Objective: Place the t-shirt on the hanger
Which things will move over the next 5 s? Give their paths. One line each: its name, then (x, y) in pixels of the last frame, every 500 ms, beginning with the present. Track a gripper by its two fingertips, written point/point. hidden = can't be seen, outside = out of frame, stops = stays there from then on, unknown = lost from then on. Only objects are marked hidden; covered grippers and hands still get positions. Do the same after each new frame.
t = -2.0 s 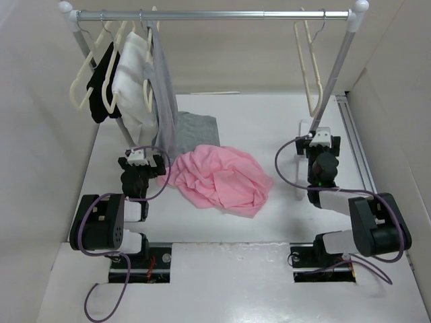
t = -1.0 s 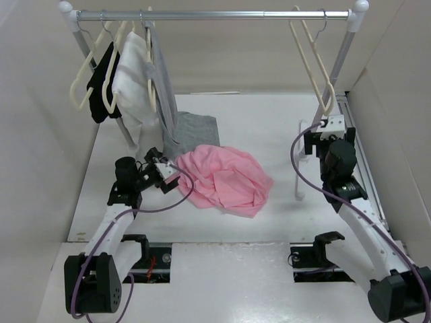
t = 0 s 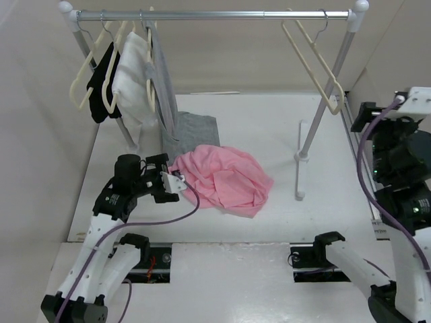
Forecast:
cream plastic hanger: (314, 63) (313, 62) (313, 57) (309, 49) (312, 50) (276, 94) (274, 142) (281, 145) (278, 149) (276, 156) (283, 157)
robot's left gripper: (169, 161)/(176, 187) (170, 157)/(183, 181) (170, 152)/(184, 176) (170, 148)/(184, 172) (173, 152)/(185, 170) (193, 174)/(200, 192) (221, 169)/(226, 188) (233, 191)/(229, 206) (210, 181)/(210, 182) (211, 130)/(213, 134) (245, 188)/(238, 205)
robot's right gripper: (365, 101)/(396, 103) (352, 45)/(402, 28) (312, 59)/(339, 45) (317, 63)/(319, 62) (321, 57)/(322, 57) (287, 105)/(288, 104) (282, 153)/(283, 152) (290, 155)/(291, 155) (286, 158)/(286, 158) (282, 166)/(283, 165) (291, 164)/(291, 164)

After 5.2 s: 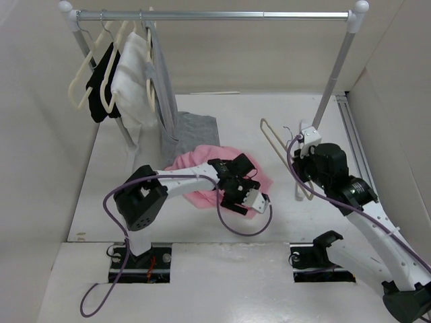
pink t-shirt: (220, 180) (215, 176) (211, 175) (209, 174) (209, 174) (208, 174) (207, 172) (207, 173) stops
cream plastic hanger: (287, 157) (284, 168) (274, 174) (264, 178) (261, 179) (258, 179) (253, 178) (248, 175) stops
robot's left gripper: (244, 194)/(237, 208) (229, 175)/(229, 176) (204, 152)/(204, 153) (202, 156)/(202, 157) (203, 154)/(203, 155) (207, 149)/(207, 150) (208, 146)/(207, 147) (213, 147)/(212, 148) (216, 155)/(213, 167) (219, 151)/(215, 168) (219, 162)/(218, 169)
robot's right gripper: (293, 164)/(294, 164) (291, 174)/(292, 174) (278, 183)/(279, 183) (273, 183)/(273, 182) (269, 187)/(270, 187) (263, 183)/(264, 182) (261, 186)/(261, 186) (255, 176)/(255, 176) stops

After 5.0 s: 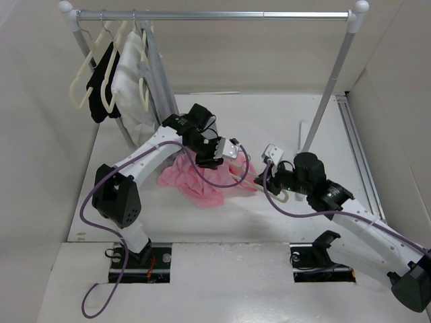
cream plastic hanger: (246, 174) (229, 185) (219, 190) (219, 186) (222, 167) (225, 155) (228, 157) (230, 160) (230, 161) (232, 162) (234, 163)
robot's left gripper: (219, 162)/(218, 169) (210, 170)/(208, 177) (209, 169)/(206, 177) (209, 170)/(207, 177) (200, 149)/(200, 156) (199, 139)/(201, 145) (202, 143)/(203, 151) (206, 144)/(207, 152) (211, 147)/(212, 155) (213, 147)/(214, 155) (215, 148)/(215, 155)
robot's right gripper: (253, 179)/(254, 179) (248, 171)/(260, 151) (234, 194)/(243, 181) (236, 192)/(236, 192) (257, 177)/(257, 177) (269, 176)/(269, 176) (271, 169)/(271, 169) (258, 165)/(258, 165) (248, 159)/(248, 159) (246, 166)/(254, 154) (249, 167)/(252, 160)

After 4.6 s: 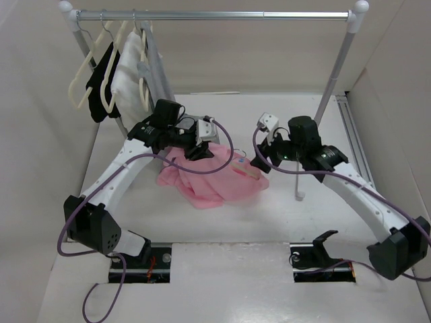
pink t-shirt: (213, 174) (213, 174) (213, 174) (222, 168) (235, 165) (255, 145) (267, 133) (265, 127) (260, 123) (256, 154) (264, 169)
cream plastic hanger: (232, 163) (234, 163) (234, 162) (248, 152) (260, 147) (280, 116) (289, 100) (284, 99) (277, 101) (259, 136) (259, 147)
robot's left gripper: (214, 147)/(214, 155) (215, 148)/(216, 155) (216, 147)/(216, 155) (208, 131)/(209, 139) (201, 125)/(204, 148) (204, 120)/(213, 145) (229, 127)/(238, 156) (265, 118)/(271, 153) (260, 113)/(269, 143) (254, 112)/(251, 141) (256, 124)/(252, 137)
robot's right gripper: (250, 163)/(258, 151) (245, 172)/(250, 162) (238, 170)/(240, 165) (251, 160)/(252, 160) (269, 161)/(269, 160) (289, 126)/(290, 126) (299, 104)/(300, 103) (299, 107)/(300, 107) (274, 110)/(275, 109) (264, 144)/(264, 143) (262, 151)/(262, 151)

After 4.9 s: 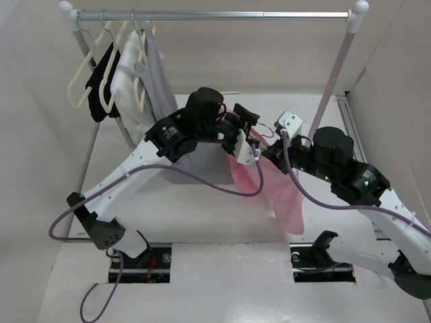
pink t-shirt: (264, 168) (261, 172) (258, 172) (255, 173) (255, 172) (258, 165) (262, 159) (266, 149) (284, 111) (295, 88) (292, 82)
cream plastic hanger: (260, 146) (254, 149) (251, 148) (247, 149) (246, 148) (255, 141) (263, 134) (275, 122) (305, 69) (314, 40) (308, 38)
robot's left gripper: (259, 118)/(253, 140) (253, 129)/(250, 139) (250, 131)/(248, 140) (245, 132)/(244, 141) (243, 129)/(242, 139) (243, 128)/(242, 136) (244, 114)/(244, 136) (225, 89)/(240, 119) (214, 87)/(234, 115) (209, 95)/(230, 122) (206, 100)/(226, 127)
robot's right gripper: (262, 151)/(262, 150) (259, 155)/(262, 150) (255, 160)/(272, 136) (272, 164)/(288, 136) (273, 182)/(288, 157) (270, 159)/(271, 157) (272, 161)/(273, 159) (291, 151)/(293, 150) (324, 91)/(327, 90) (319, 68)/(322, 68) (309, 73)/(311, 73)

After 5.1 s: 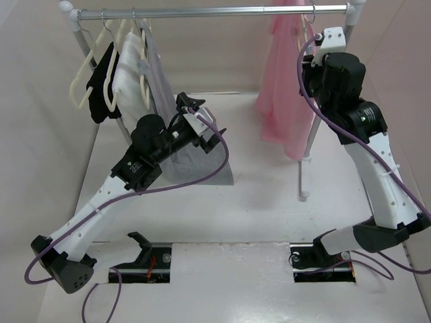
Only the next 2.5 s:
pink t-shirt: (290, 81) (294, 101) (295, 110) stops
cream plastic hanger: (305, 38) (307, 56) stops
robot's left gripper: (205, 101)/(226, 128) (206, 103)/(226, 131) (208, 105)/(227, 132) (192, 139)/(214, 156) (164, 167)/(188, 173) (159, 167)/(184, 172)
robot's right gripper: (303, 74)/(312, 73) (307, 86)/(342, 80) (337, 100)/(377, 92) (373, 163)/(408, 172) (369, 183)/(397, 198) (359, 177)/(387, 192)

